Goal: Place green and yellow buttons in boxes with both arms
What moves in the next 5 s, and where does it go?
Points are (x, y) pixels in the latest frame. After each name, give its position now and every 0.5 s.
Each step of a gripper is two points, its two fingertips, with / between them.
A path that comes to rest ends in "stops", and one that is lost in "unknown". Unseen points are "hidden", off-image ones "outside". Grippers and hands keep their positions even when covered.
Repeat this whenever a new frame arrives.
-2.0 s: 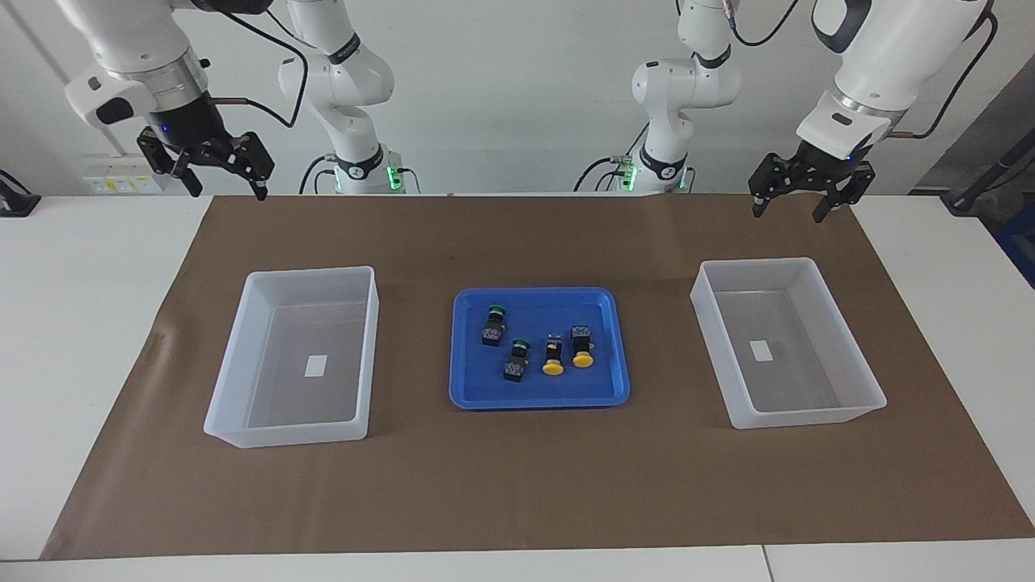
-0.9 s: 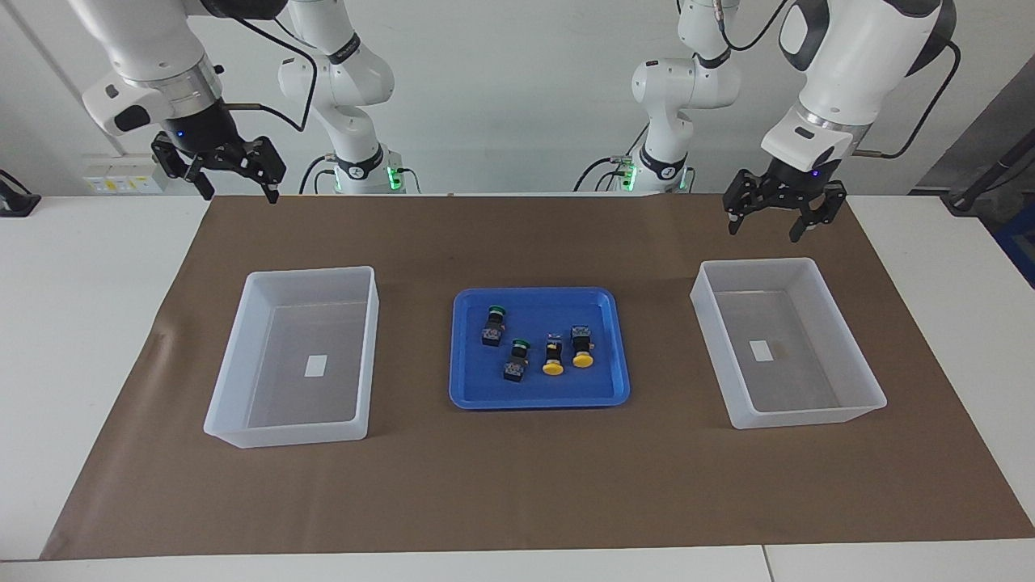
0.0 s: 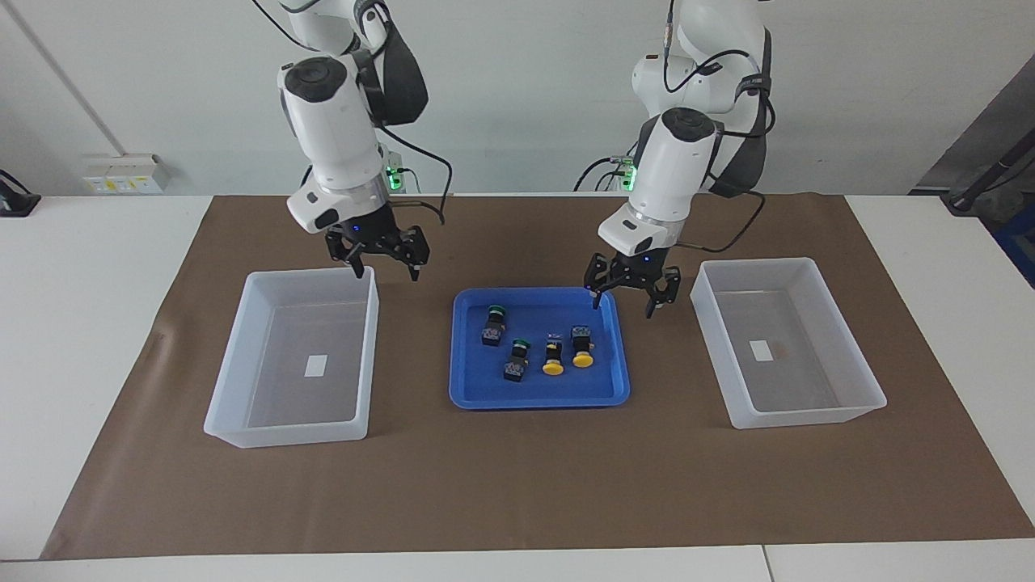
green push button: (493, 327) (493, 327) (493, 327) (493, 327) (493, 327) (490, 327) (484, 325) (437, 323) (301, 352) (278, 382) (291, 392)
yellow push button: (582, 346) (582, 346) (582, 346) (588, 344) (660, 334) (773, 342) (782, 367) (771, 386) stops
robot's left gripper: (599, 307)/(648, 315) (560, 333)/(604, 341) (570, 349)/(603, 354) (577, 349)/(598, 352) (644, 336)/(666, 335) (756, 346)/(779, 343) (774, 364)/(798, 364) (767, 384)/(807, 384) (734, 346)/(786, 350) (611, 356)/(657, 355) (558, 366)/(598, 359)
robot's right gripper: (362, 275)/(412, 277) (440, 327)/(486, 329) (454, 330)/(498, 331) (464, 330)/(503, 330) (468, 330)/(505, 330) (477, 328)/(502, 328) (479, 328)/(497, 328) (434, 319)/(455, 321) (299, 345)/(321, 347) (272, 382)/(293, 383) (265, 381)/(305, 384)

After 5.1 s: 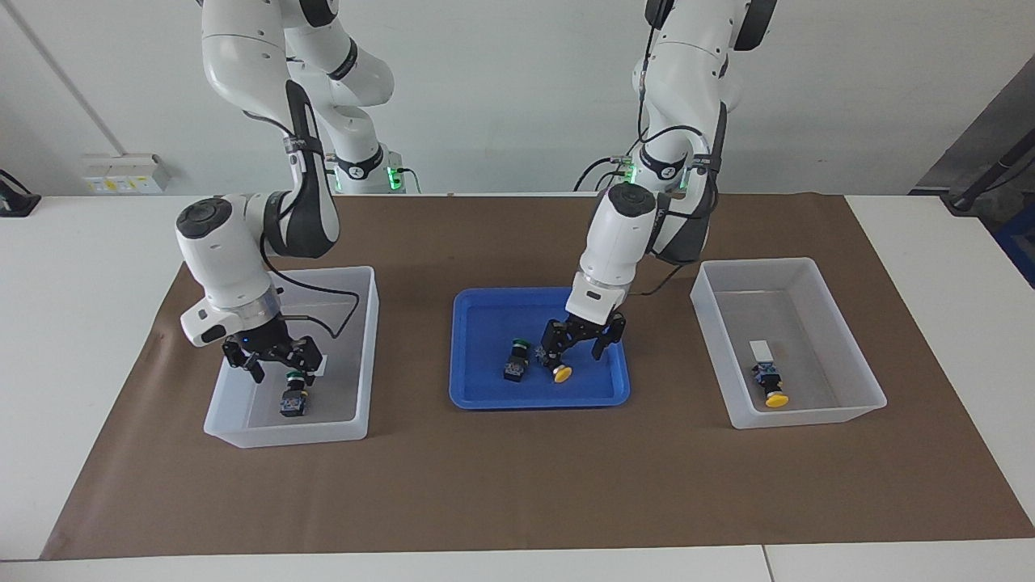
green push button: (516, 360) (516, 360) (516, 360) (516, 360) (516, 360) (515, 360) (485, 344) (385, 329) (312, 332) (310, 338) (321, 343)
yellow push button: (553, 362) (554, 362) (555, 361) (584, 365) (702, 365) (775, 360) (799, 372) (799, 387) stops
robot's left gripper: (555, 366)/(594, 359) (551, 372)/(579, 365) (549, 371)/(571, 365) (576, 378)/(590, 373) (698, 377)/(714, 374) (777, 365)/(795, 365) (801, 379)/(819, 379) (800, 393)/(817, 393) (790, 391)/(836, 392) (786, 356)/(838, 360) (743, 296)/(798, 300)
robot's right gripper: (262, 380)/(308, 382) (281, 354)/(334, 355) (378, 347)/(427, 351) (426, 361)/(472, 365) (487, 363)/(531, 364) (494, 364)/(532, 365) (491, 355)/(513, 357) (379, 324)/(403, 327) (297, 333)/(321, 333) (302, 340)/(323, 339) (302, 344)/(338, 344)

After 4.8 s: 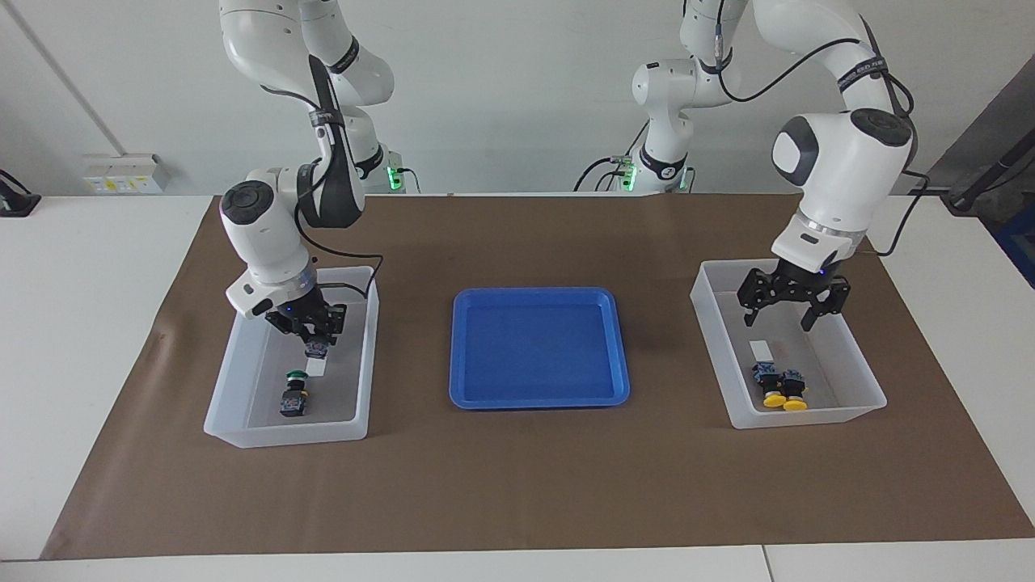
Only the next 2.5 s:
robot's left gripper: (752, 322)/(805, 326) (765, 262)/(824, 265) (777, 225)/(836, 227) (788, 218)/(846, 219) (796, 213)/(853, 214) (795, 211)/(851, 212)
robot's right gripper: (309, 342)/(332, 342) (281, 340)/(331, 340) (247, 298)/(303, 299) (205, 229)/(264, 233) (204, 208)/(264, 212) (196, 207)/(256, 211)

